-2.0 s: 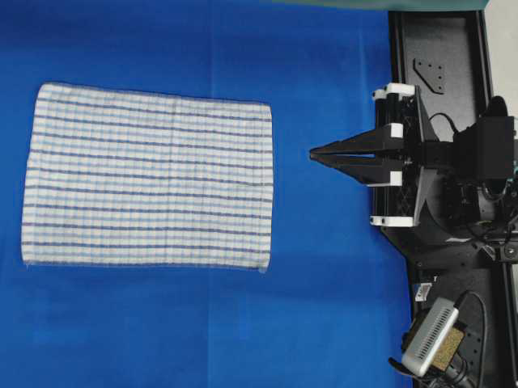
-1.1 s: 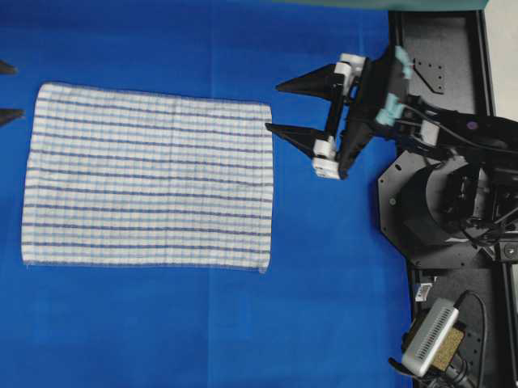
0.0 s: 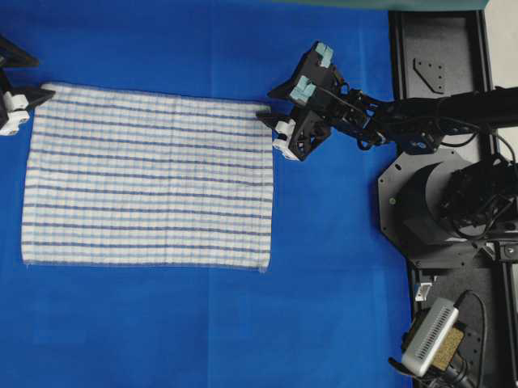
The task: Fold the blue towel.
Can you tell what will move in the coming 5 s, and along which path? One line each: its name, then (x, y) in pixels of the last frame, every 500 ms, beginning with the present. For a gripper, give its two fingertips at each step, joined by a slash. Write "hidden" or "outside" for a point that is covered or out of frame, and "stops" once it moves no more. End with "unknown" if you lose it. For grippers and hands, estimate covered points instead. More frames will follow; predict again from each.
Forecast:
blue-striped white towel: (149, 177) (151, 175) (151, 174) (151, 180) (150, 197) (149, 213) stops
left gripper: (39, 63)/(56, 93) (48, 82)/(48, 85) (48, 81)/(48, 84) (45, 100)/(45, 103) (37, 150)/(37, 152) (28, 199)/(28, 202) (24, 218)/(24, 221) (25, 211)/(24, 228) (33, 190)/(33, 222) (46, 168)/(48, 192) (55, 155)/(58, 170)
right gripper: (268, 95)/(256, 115) (261, 103)/(261, 108) (263, 99)/(263, 103) (265, 115)/(265, 118) (267, 159)/(267, 163) (270, 203)/(269, 207) (266, 227)/(265, 231) (263, 226)/(261, 244) (261, 211)/(259, 244) (262, 187)/(258, 211) (263, 169)/(258, 185)

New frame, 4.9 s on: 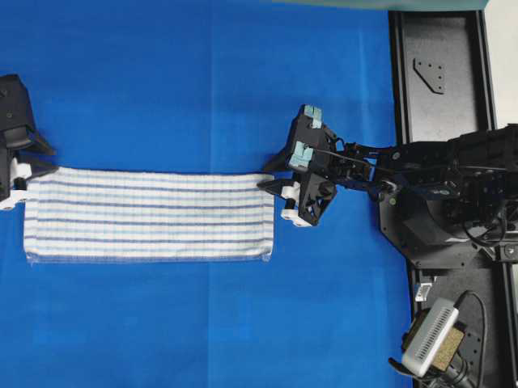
blue-striped white towel: (149, 216) (151, 212) (153, 208) (153, 198) (151, 184) (150, 167) (163, 154) (195, 150) (208, 147) (181, 155) (168, 157)
left gripper: (56, 152)/(59, 168) (53, 166)/(55, 176) (50, 180)/(50, 184) (60, 204)/(60, 206) (79, 234)/(79, 237) (115, 257)/(115, 261) (154, 263)/(154, 266) (208, 254)/(208, 257) (223, 247)/(223, 250) (175, 245)/(175, 248) (152, 234)/(157, 250)
right gripper: (262, 169)/(257, 186) (265, 171)/(261, 183) (267, 174)/(265, 181) (257, 150)/(256, 155) (238, 110)/(237, 115) (195, 60)/(195, 65) (179, 37)/(178, 42) (195, 28)/(194, 33) (205, 25)/(205, 30) (168, 30)/(167, 35) (156, 34)/(156, 48)

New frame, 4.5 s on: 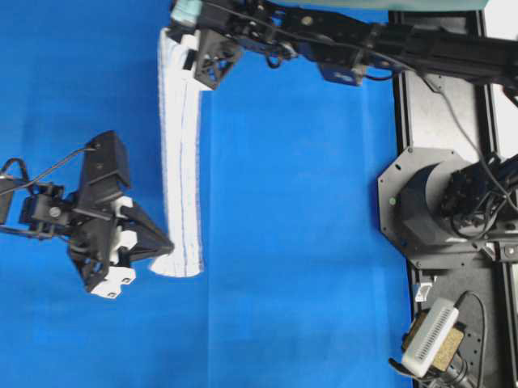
blue-striped white towel: (180, 155) (168, 157) (155, 158) (151, 158) (151, 158) (151, 158) (151, 158) (151, 158) (151, 156) (151, 154) (150, 159)
left gripper: (173, 245)/(173, 248) (151, 234)/(156, 250) (129, 223)/(139, 252) (105, 184)/(115, 221) (88, 135)/(97, 173) (88, 99)/(99, 136) (97, 68)/(110, 103) (105, 38)/(120, 70) (119, 29)/(129, 50) (129, 41)/(132, 47) (127, 58)/(130, 63)
right gripper: (167, 30)/(166, 35) (155, 34)/(156, 49) (144, 37)/(146, 62) (171, 38)/(166, 70) (215, 52)/(204, 86) (230, 67)/(218, 99) (218, 57)/(205, 87) (206, 47)/(192, 75) (196, 48)/(186, 65) (192, 56)/(188, 61) (192, 68)/(188, 74)

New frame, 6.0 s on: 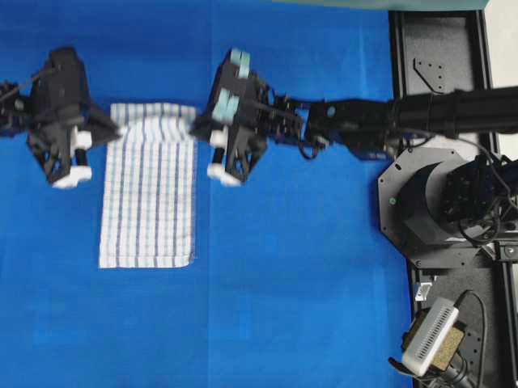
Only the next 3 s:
blue-striped white towel: (150, 184) (149, 200) (149, 207) stops
left gripper: (121, 131)/(121, 135) (115, 209)/(115, 214) (113, 231)/(113, 236) (110, 238)/(110, 244) (111, 224)/(109, 260) (91, 211)/(87, 252) (31, 184)/(21, 228)
right gripper: (192, 127)/(189, 133) (186, 194)/(183, 200) (186, 214)/(183, 222) (185, 223)/(182, 231) (185, 217)/(181, 251) (202, 197)/(203, 238) (261, 172)/(264, 216)

